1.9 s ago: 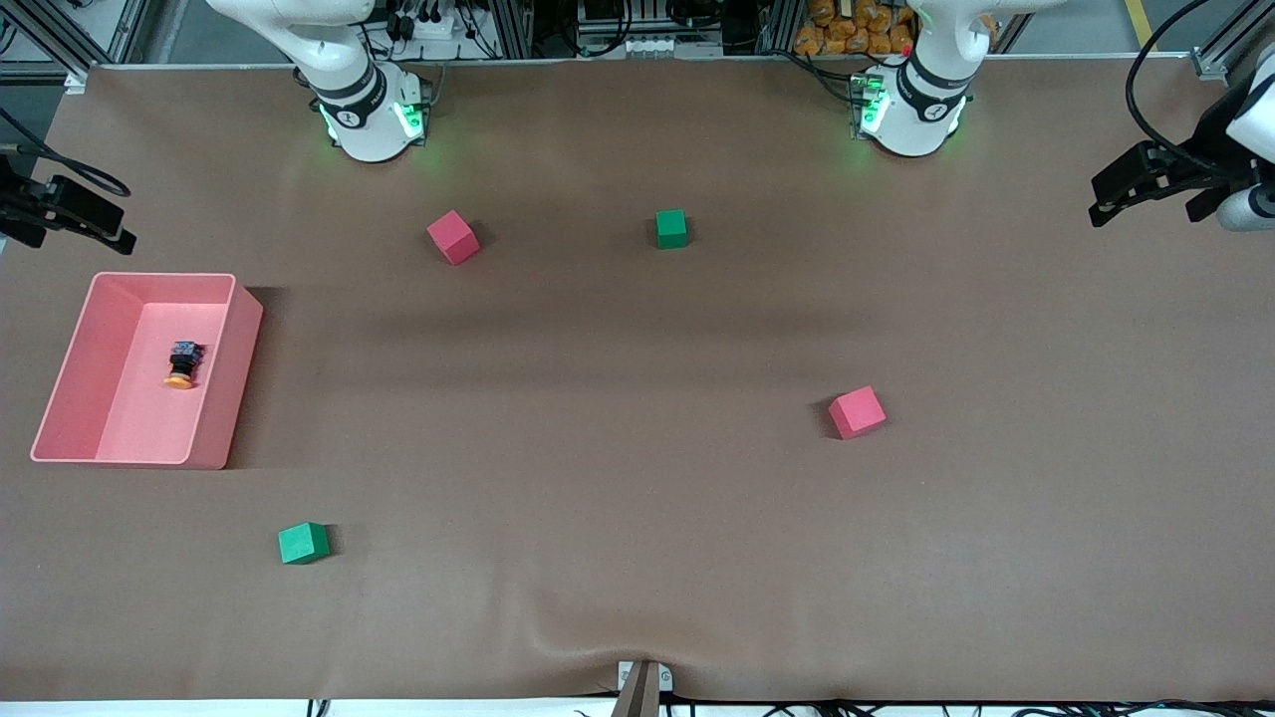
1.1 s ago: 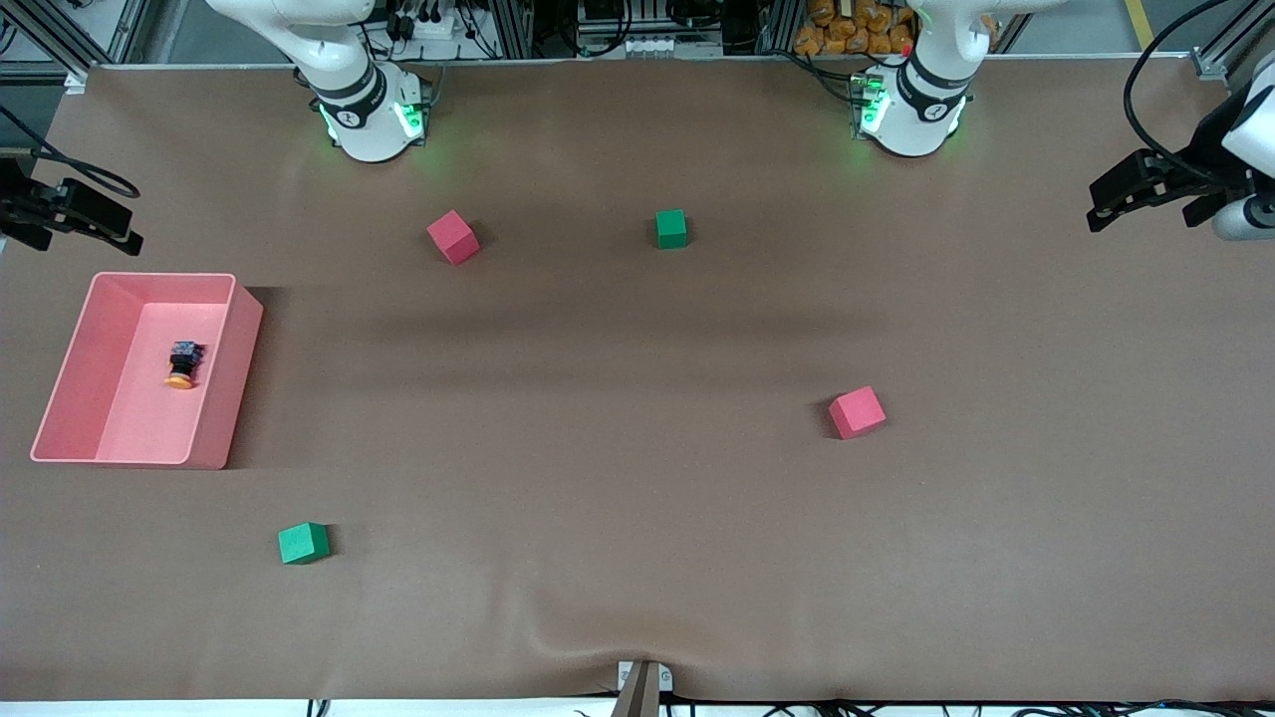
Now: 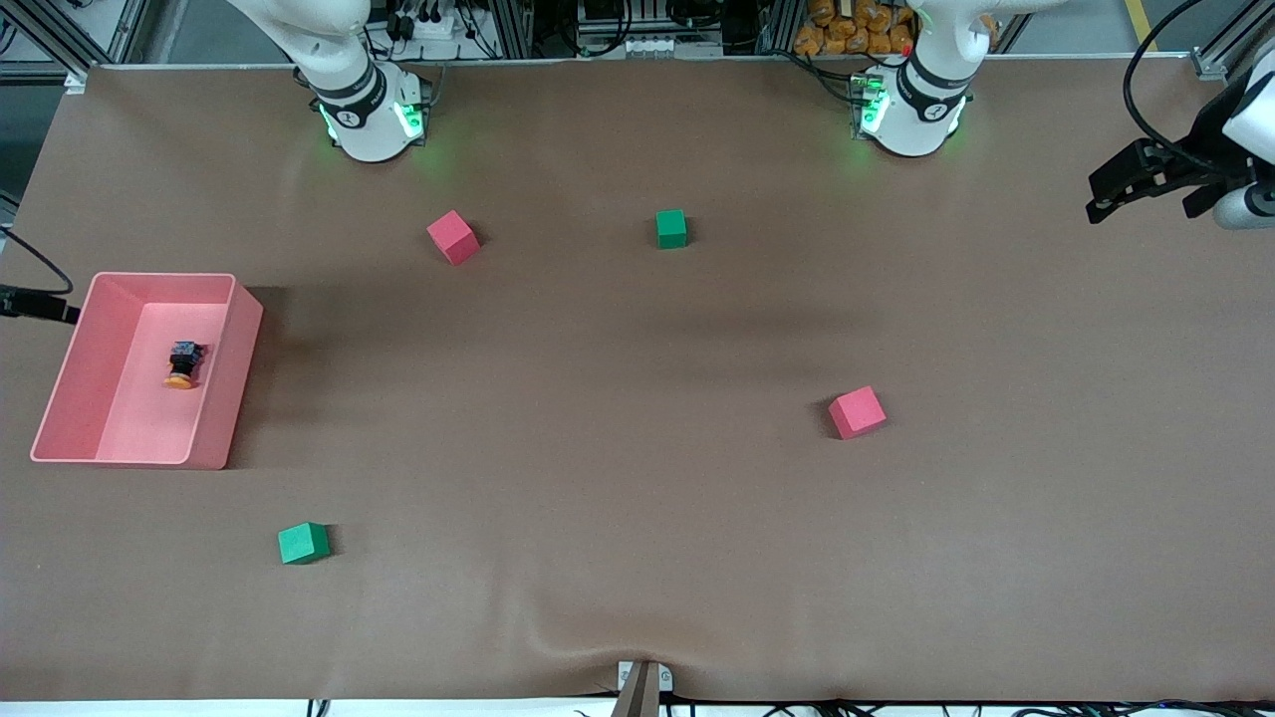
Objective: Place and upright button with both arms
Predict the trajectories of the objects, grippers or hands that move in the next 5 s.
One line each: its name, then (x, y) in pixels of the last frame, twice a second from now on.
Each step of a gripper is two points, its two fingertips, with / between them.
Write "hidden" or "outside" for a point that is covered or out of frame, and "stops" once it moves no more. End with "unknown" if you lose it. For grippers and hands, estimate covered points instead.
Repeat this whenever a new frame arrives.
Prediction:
robot's left gripper: (1094, 218)/(1183, 211) (1094, 210)/(1183, 202) (1084, 211)/(1172, 204) (1063, 209)/(1152, 205) (1053, 210)/(1142, 208) (1055, 214)/(1144, 212) (1057, 217)/(1146, 214) (1064, 217)/(1153, 213) (1078, 218)/(1169, 213) (1074, 222)/(1164, 217) (1068, 226)/(1157, 222)
robot's right gripper: (6, 305)/(75, 315) (72, 355)/(129, 361) (92, 375)/(145, 378) (107, 382)/(158, 382) (114, 386)/(164, 387) (132, 382)/(180, 383) (140, 377)/(186, 378) (150, 364)/(195, 365) (149, 361)/(194, 362) (158, 362)/(195, 364) (170, 364)/(191, 364)

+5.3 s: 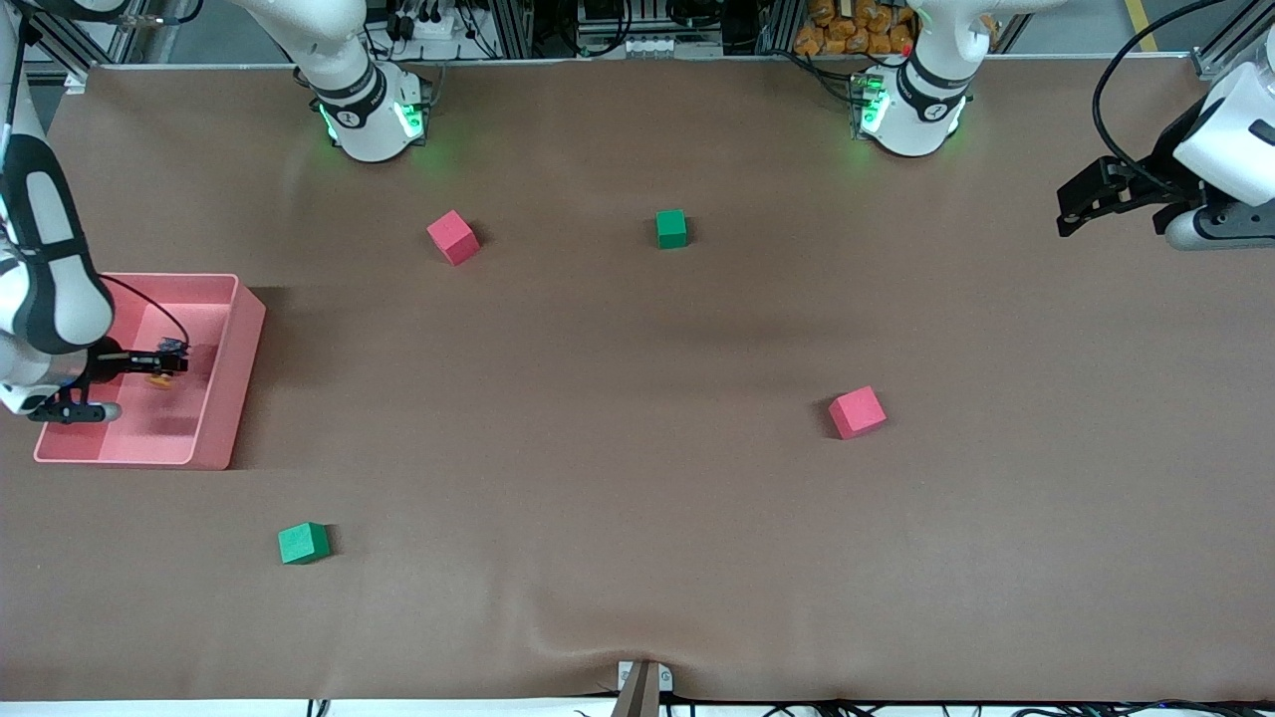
orange-capped black push button: (167, 363) (157, 376) (228, 395) (441, 409) (598, 410) (644, 407) stops
robot's left gripper: (1064, 229)/(1153, 226) (1064, 230)/(1153, 226) (1066, 231)/(1155, 227) (1066, 232)/(1154, 228) (1050, 239)/(1137, 236) (1027, 241)/(1113, 241) (1004, 259)/(1087, 257) (898, 324)/(973, 327) (743, 382)/(807, 386) (650, 392)/(709, 393) (638, 408)/(695, 407)
robot's right gripper: (161, 364)/(182, 364) (128, 369)/(151, 368) (203, 401)/(231, 402) (442, 419)/(468, 420) (600, 408)/(624, 407) (633, 405)/(658, 405) (624, 415)/(660, 414) (542, 445)/(598, 452) (414, 462)/(472, 473) (256, 437)/(318, 450) (123, 361)/(194, 369)

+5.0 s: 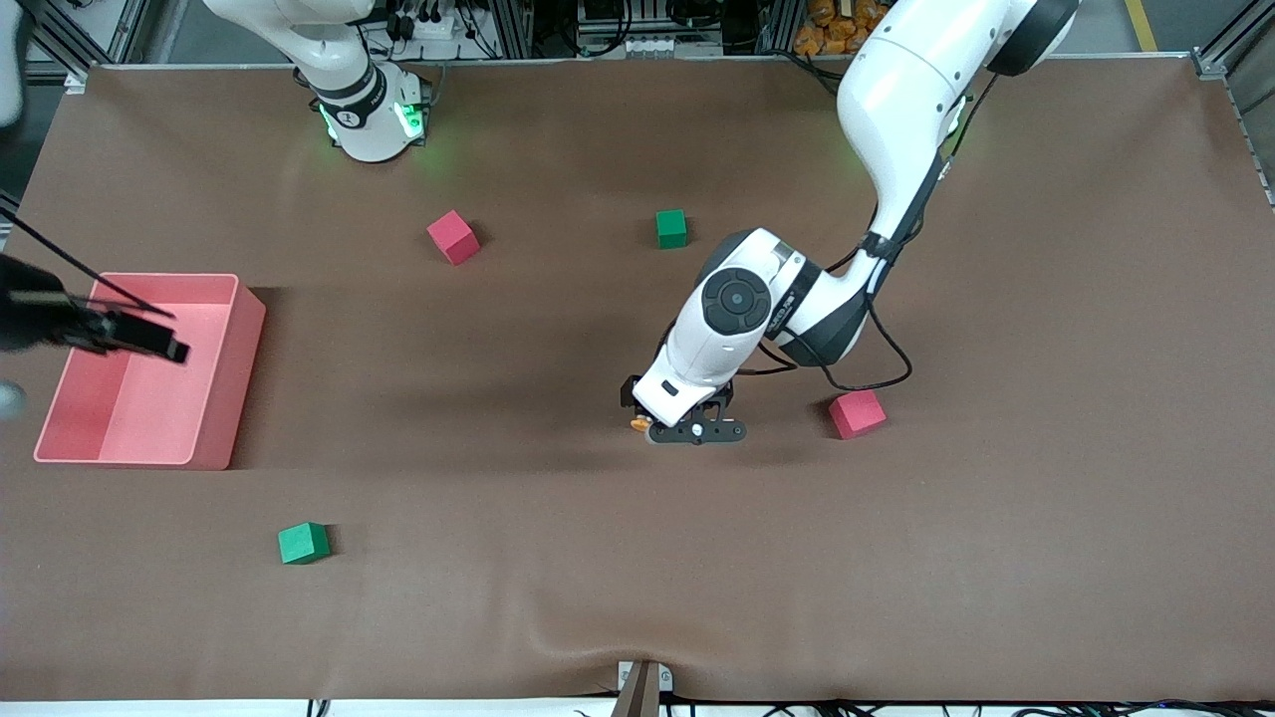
orange-capped black push button: (647, 412) (647, 412) hidden hidden hidden hidden hidden hidden (616, 421) (586, 430) (581, 429)
robot's left gripper: (637, 409)/(694, 408) (636, 407)/(691, 409) (629, 397)/(675, 407) (632, 389)/(669, 399) (636, 388)/(670, 398) (637, 389)/(665, 396) (639, 391)/(661, 398) (639, 392)/(660, 398) (600, 399)/(622, 402) (569, 412)/(593, 412) (563, 417)/(588, 415)
robot's right gripper: (114, 350)/(186, 358) (69, 276)/(147, 285) (66, 260)/(151, 262) (68, 247)/(154, 248) stops

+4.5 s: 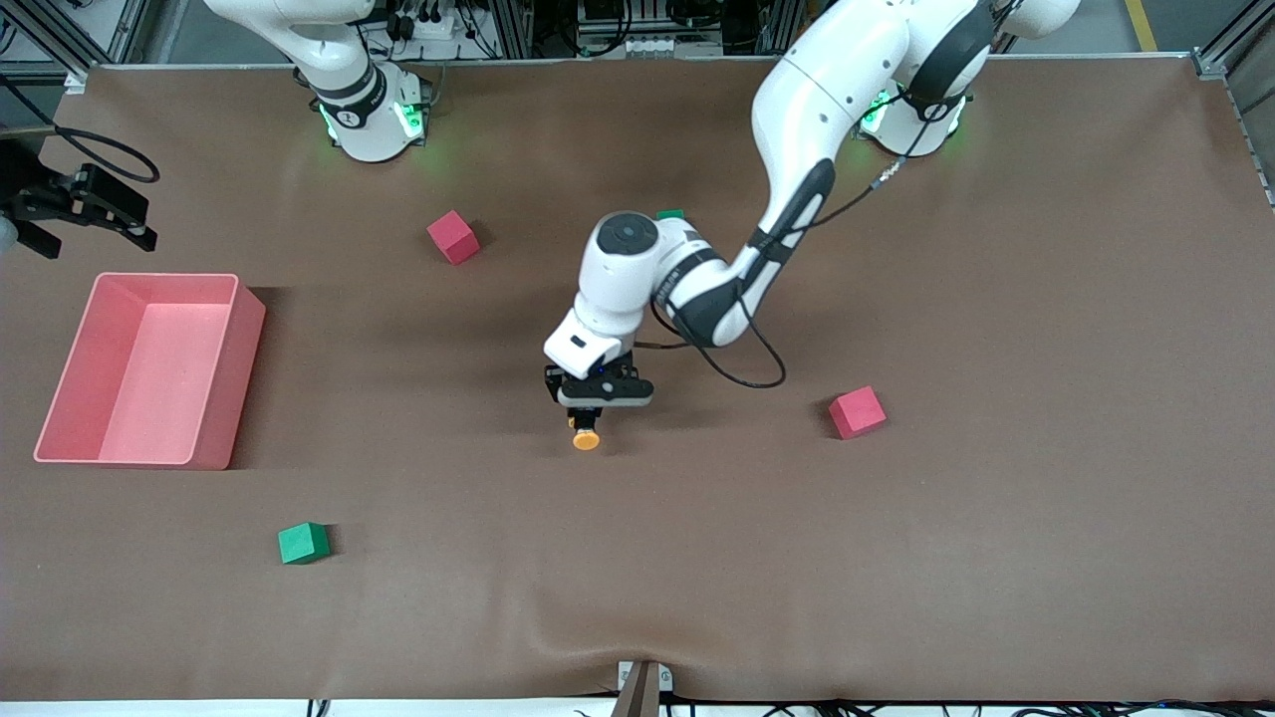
orange-capped black push button: (586, 430) (580, 429) (588, 431) (607, 433) (610, 428) (611, 422) stops
robot's left gripper: (569, 412)/(593, 412) (563, 417)/(588, 415) (575, 423)/(600, 423) (598, 429)/(621, 428) (600, 424)/(623, 423) (601, 424)/(624, 422) (596, 420)/(630, 417) (573, 401)/(624, 396) (546, 360)/(597, 350) (563, 309)/(624, 292) (750, 291)/(828, 269)

